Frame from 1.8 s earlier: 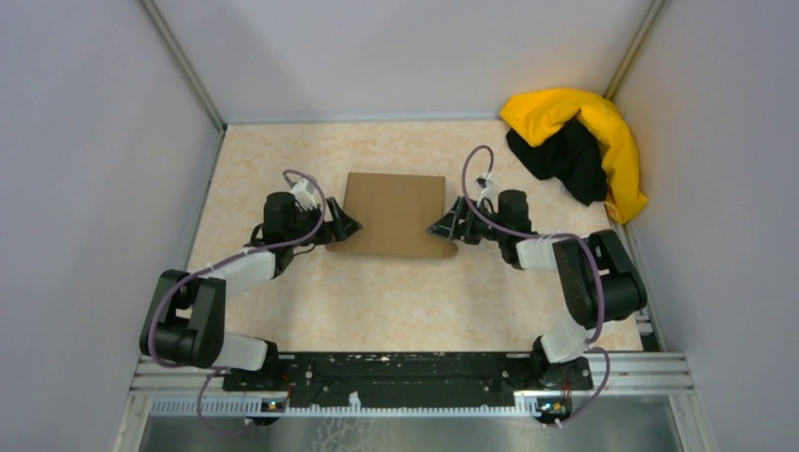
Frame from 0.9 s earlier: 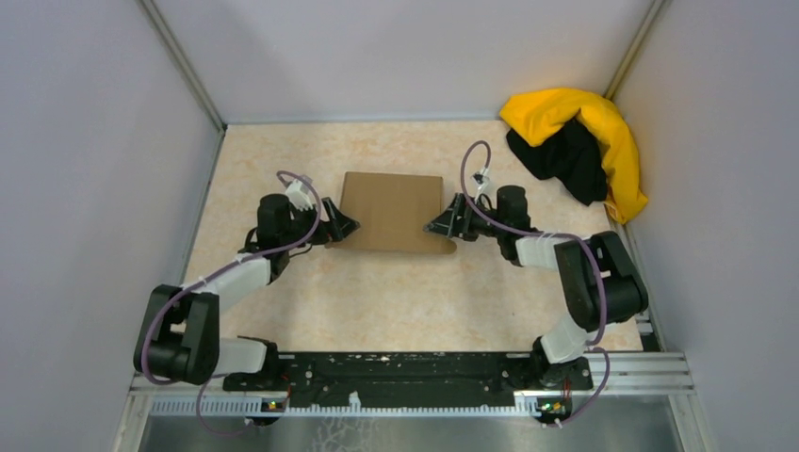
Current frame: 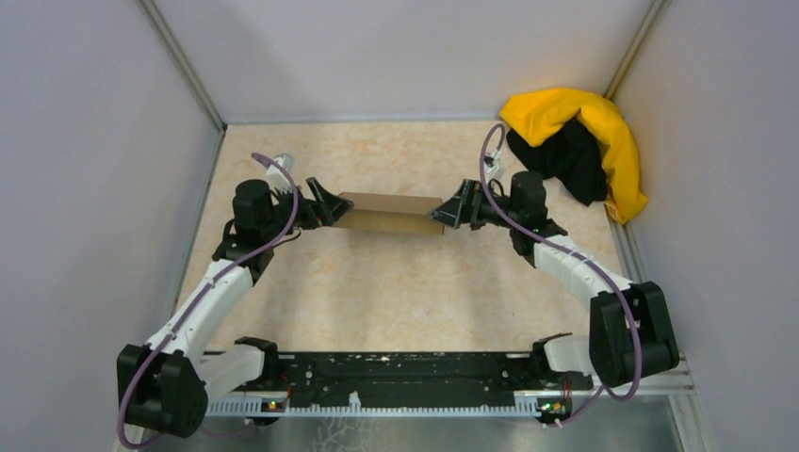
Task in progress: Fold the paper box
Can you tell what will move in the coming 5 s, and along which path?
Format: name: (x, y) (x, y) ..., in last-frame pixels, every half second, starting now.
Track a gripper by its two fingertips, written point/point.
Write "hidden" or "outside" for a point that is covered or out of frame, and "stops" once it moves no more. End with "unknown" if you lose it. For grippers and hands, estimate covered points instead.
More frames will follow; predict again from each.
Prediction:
robot's left gripper: (330, 206)/(352, 203) (329, 207)/(351, 201) (327, 206)/(350, 196) (330, 209)/(351, 196) (332, 200)/(352, 186) (332, 198)/(351, 184) (331, 198)/(350, 184) (324, 196)/(343, 182) (318, 192)/(336, 178) (316, 194)/(335, 180) (305, 187)/(326, 178)
robot's right gripper: (427, 214)/(444, 213) (426, 203)/(443, 204) (425, 210)/(441, 218) (428, 203)/(444, 216) (429, 186)/(443, 201) (431, 185)/(443, 201) (441, 181)/(452, 198) (445, 172)/(453, 189) (453, 171)/(462, 188) (459, 190)/(472, 208) (470, 190)/(493, 197)

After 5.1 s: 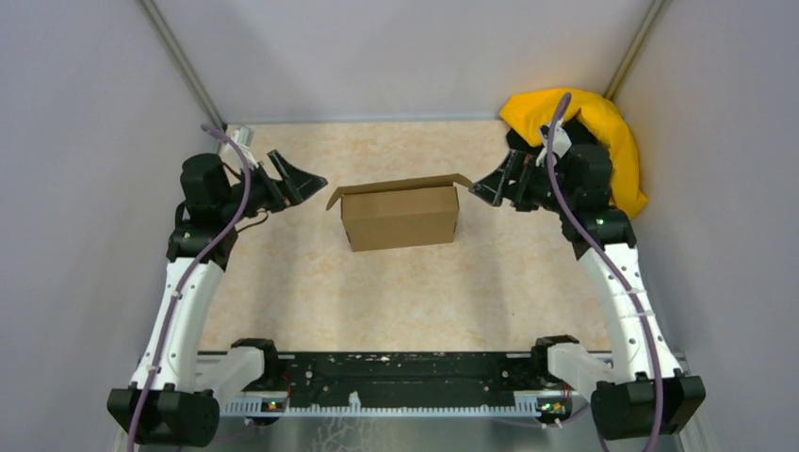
robot's left gripper: (303, 187)/(324, 179) (297, 190)/(320, 190) (336, 184)/(369, 192) (313, 152)/(351, 160) (320, 171)/(348, 177) (323, 181)/(346, 185) (321, 187)/(342, 191) (325, 189)/(338, 192) stops
robot's right gripper: (471, 187)/(498, 190) (478, 198)/(510, 193) (460, 203)/(483, 195) (460, 184)/(487, 172) (458, 182)/(472, 174) (457, 183)/(471, 175) (465, 178)/(476, 173) (466, 178)/(475, 173) (465, 179)/(473, 174) stops

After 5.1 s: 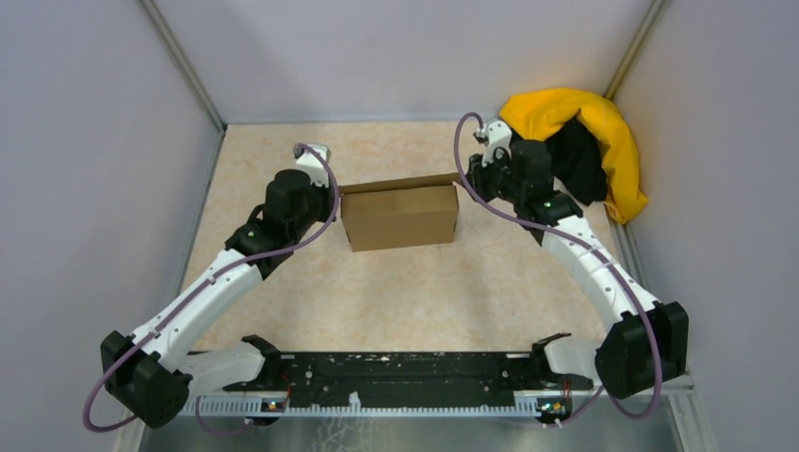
robot's left gripper: (330, 192)/(337, 193) (331, 193)/(335, 193) (334, 189)/(337, 190) (338, 192)/(341, 192) (341, 190)/(343, 190) (343, 187)/(345, 187) stops

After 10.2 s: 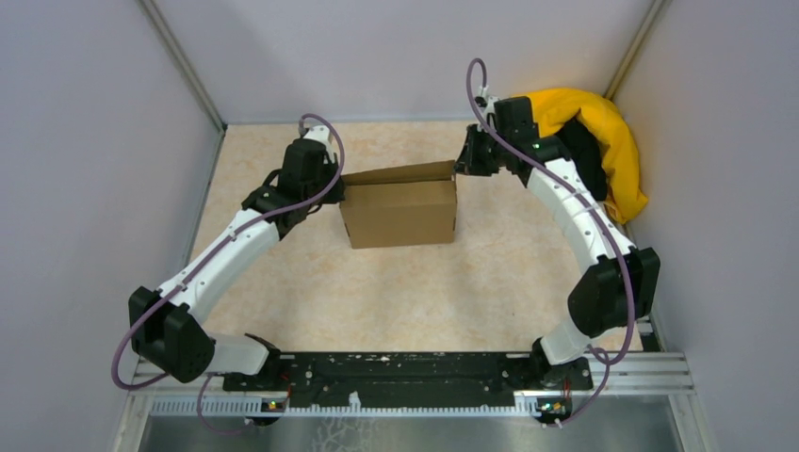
robot's right gripper: (452, 170)/(452, 170) (451, 166)/(451, 166) (450, 163)/(450, 163) (454, 167)/(454, 167) (455, 169)/(455, 169) (456, 174)/(456, 174) (456, 174)/(456, 174) (456, 175)/(457, 176) (457, 188)/(461, 188) stops

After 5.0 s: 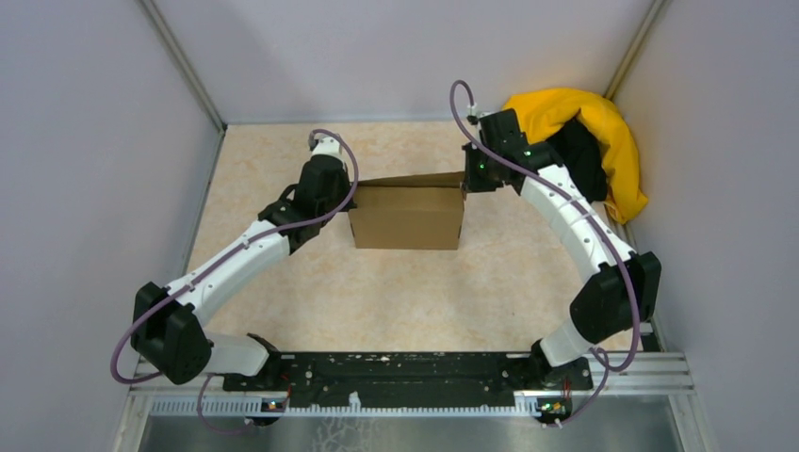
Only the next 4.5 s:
robot's right gripper: (463, 188)/(463, 188) (462, 188)/(462, 188) (462, 189)/(462, 189) (462, 190)/(462, 190) (461, 196)/(462, 196) (457, 205)/(468, 204) (460, 200)/(473, 198) (449, 176)/(463, 175) (438, 182)/(449, 181) (439, 182)/(445, 181)

